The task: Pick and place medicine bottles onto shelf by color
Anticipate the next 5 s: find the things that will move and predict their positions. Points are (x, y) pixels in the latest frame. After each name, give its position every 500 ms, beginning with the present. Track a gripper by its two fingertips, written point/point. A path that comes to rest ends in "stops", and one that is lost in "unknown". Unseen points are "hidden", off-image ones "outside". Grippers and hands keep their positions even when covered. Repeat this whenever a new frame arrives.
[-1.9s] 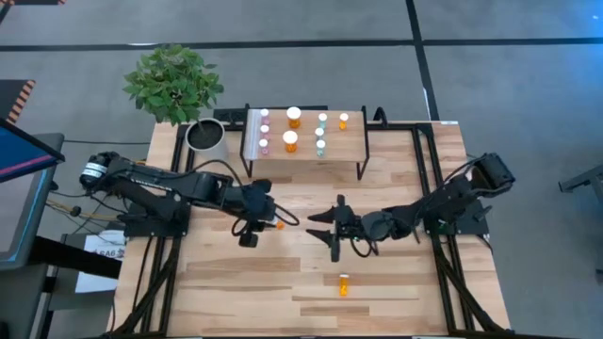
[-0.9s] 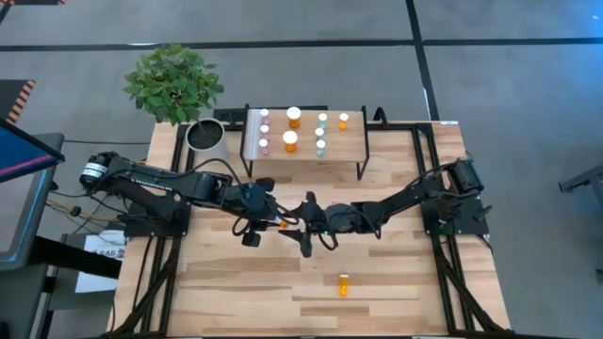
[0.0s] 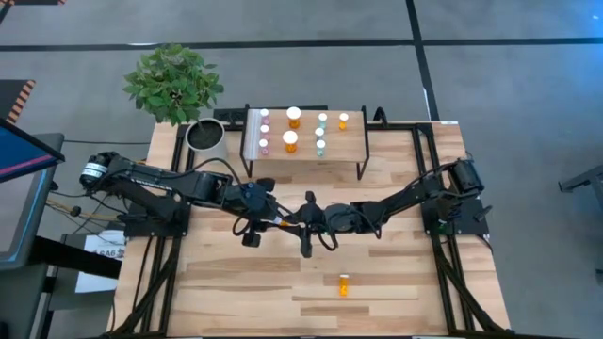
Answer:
small orange medicine bottle: (281, 222) (279, 214) (307, 185) (340, 151) (342, 136) stops
robot's left gripper: (281, 217)/(279, 225) (273, 194)/(270, 213) (256, 178)/(255, 199) (257, 183)/(256, 203) (257, 185)/(256, 205) stops
robot's right gripper: (279, 225)/(280, 219) (278, 218)/(279, 211) (303, 190)/(305, 184) (335, 153)/(340, 149) (337, 139)/(342, 137) (337, 137)/(342, 134) (336, 139)/(343, 135) (335, 139)/(342, 135) (331, 137)/(338, 132) stops

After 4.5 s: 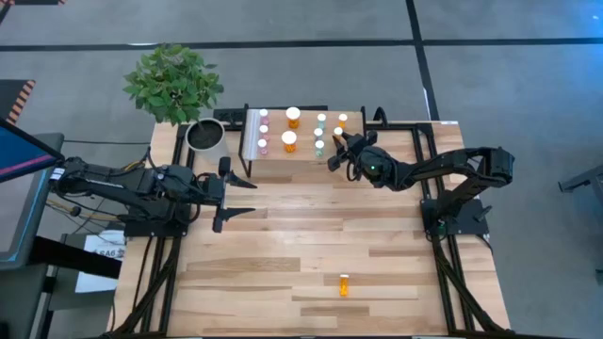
robot's left gripper: (257, 188)/(255, 208) (257, 189)/(255, 208) (257, 189)/(255, 208) (257, 189)/(255, 208) (257, 189)/(255, 209) (257, 188)/(255, 208) (258, 186)/(256, 207) (261, 192)/(258, 211) (261, 193)/(258, 213) (261, 198)/(258, 217) (260, 212)/(253, 231)
robot's right gripper: (332, 136)/(339, 132) (331, 137)/(341, 131) (332, 134)/(342, 128) (331, 133)/(341, 126) (331, 129)/(341, 122) (333, 151)/(340, 140) (338, 223)/(341, 211) (340, 253)/(346, 244) (335, 262)/(342, 255) (332, 255)/(340, 249) (332, 255)/(340, 250)

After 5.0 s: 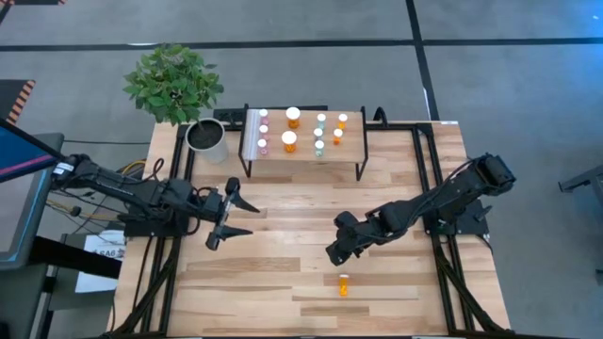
small orange medicine bottle: (344, 285) (344, 285) (344, 285) (344, 285) (344, 285) (343, 285) (343, 285) (336, 298) (332, 304) stops
robot's left gripper: (260, 212)/(253, 231) (251, 203)/(246, 224) (251, 205)/(245, 225) (248, 204)/(243, 224) (248, 205)/(243, 225) stops
robot's right gripper: (332, 255)/(340, 250) (332, 257)/(340, 253) (327, 271)/(335, 269) (321, 275)/(329, 271) (337, 266)/(352, 262) (344, 279)/(360, 276) (340, 271)/(355, 269) (333, 276)/(347, 274) (332, 277)/(346, 274) (323, 293)/(336, 283) (320, 303)/(333, 292)

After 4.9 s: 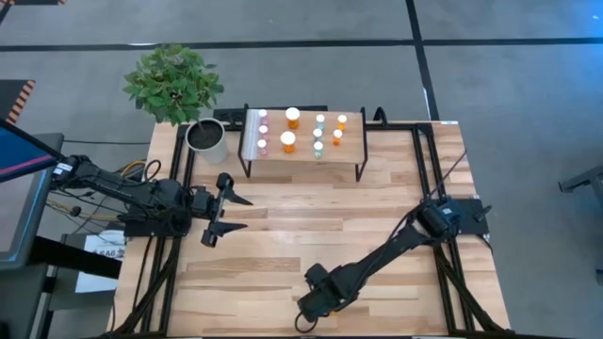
small orange medicine bottle: (331, 306) (331, 307) (331, 306) (334, 271) (336, 236) (339, 202) (328, 186) (327, 168) (337, 153) stops
robot's left gripper: (253, 205)/(248, 225) (252, 205)/(248, 225) (252, 205)/(248, 225) (252, 205)/(248, 225) (252, 205)/(248, 225) (252, 205)/(248, 225) (251, 200)/(247, 221) (250, 194)/(248, 215) (248, 184)/(248, 205) (249, 179)/(249, 200) (249, 179)/(249, 200)
robot's right gripper: (319, 302)/(332, 291) (322, 302)/(335, 291) (320, 304)/(331, 294) (323, 304)/(330, 297) (314, 269)/(322, 263) (331, 197)/(339, 193) (308, 188)/(315, 183) (324, 163)/(330, 157) (332, 146)/(339, 140) stops

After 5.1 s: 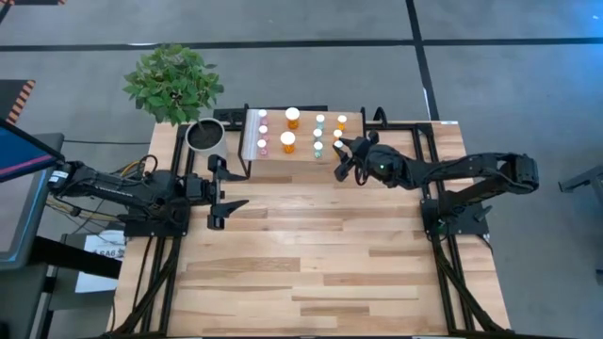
robot's left gripper: (249, 179)/(249, 200) (249, 179)/(249, 200) (249, 180)/(249, 200) (252, 177)/(254, 197) (240, 159)/(244, 173) (223, 158)/(223, 158) (225, 175)/(225, 175) (235, 187)/(235, 187) stops
robot's right gripper: (333, 144)/(339, 138) (333, 146)/(341, 138) (330, 144)/(340, 134) (326, 152)/(331, 141) (358, 171)/(358, 171) (369, 179)/(369, 179) (378, 188)/(378, 188) stops

